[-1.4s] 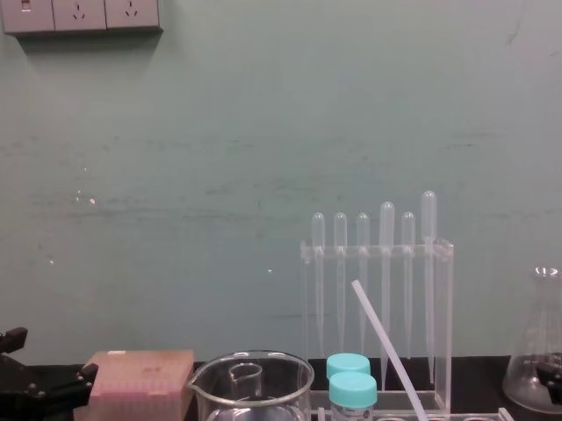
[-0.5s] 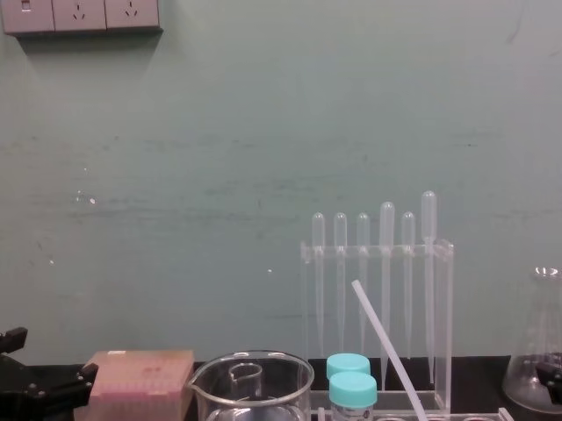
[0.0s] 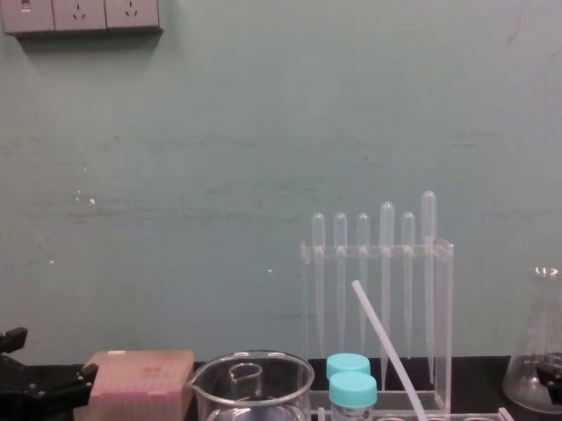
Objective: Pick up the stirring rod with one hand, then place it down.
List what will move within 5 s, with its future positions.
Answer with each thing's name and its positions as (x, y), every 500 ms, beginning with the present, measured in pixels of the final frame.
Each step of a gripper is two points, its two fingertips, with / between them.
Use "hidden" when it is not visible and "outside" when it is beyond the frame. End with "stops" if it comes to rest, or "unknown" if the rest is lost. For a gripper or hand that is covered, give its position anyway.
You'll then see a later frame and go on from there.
white plastic stirring rod: (407, 383) (407, 383) (407, 383) (407, 383) (407, 383) (407, 383) (408, 383) (409, 352) (436, 260) (478, 146) (489, 148)
right black gripper: (540, 373)/(560, 338) (466, 350)/(499, 322) (391, 328)/(436, 306) (344, 317)/(395, 300) (337, 325)/(384, 308) (341, 325)/(374, 313) (352, 321)/(367, 316) (364, 280)/(372, 278) (404, 181)/(413, 179) (458, 65)/(470, 62) (467, 67)/(479, 64)

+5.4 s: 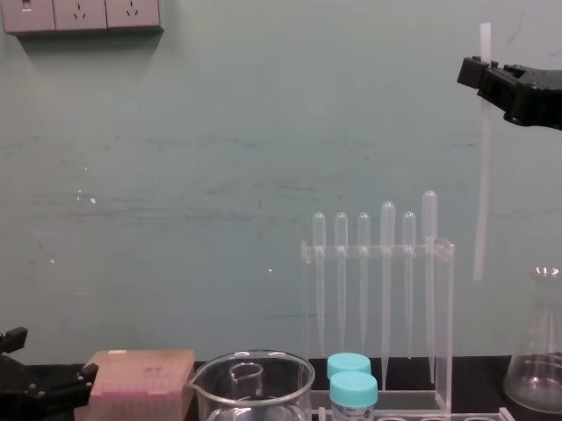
white plastic stirring rod: (486, 152) (483, 154) (486, 157) (486, 162) (480, 179) (457, 236) (433, 294) (433, 336) (433, 353) (437, 367) (427, 380)
right black gripper: (464, 71)/(476, 68) (461, 75)/(473, 72) (463, 77)/(476, 74) (464, 81)/(476, 78) (457, 97)/(469, 94) (430, 156)/(441, 153) (403, 215)/(413, 212) (401, 259)/(411, 255) (403, 276)/(413, 272) (405, 291)/(415, 287) (401, 302)/(419, 294)

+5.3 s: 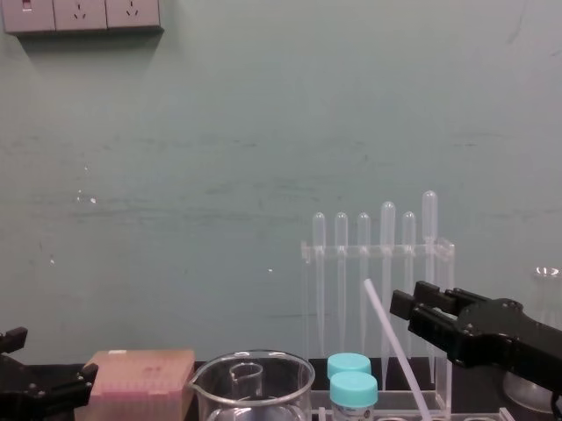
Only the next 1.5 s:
right black gripper: (395, 303)/(421, 292) (421, 296)/(472, 280) (492, 345)/(528, 318) (535, 375)/(560, 340)

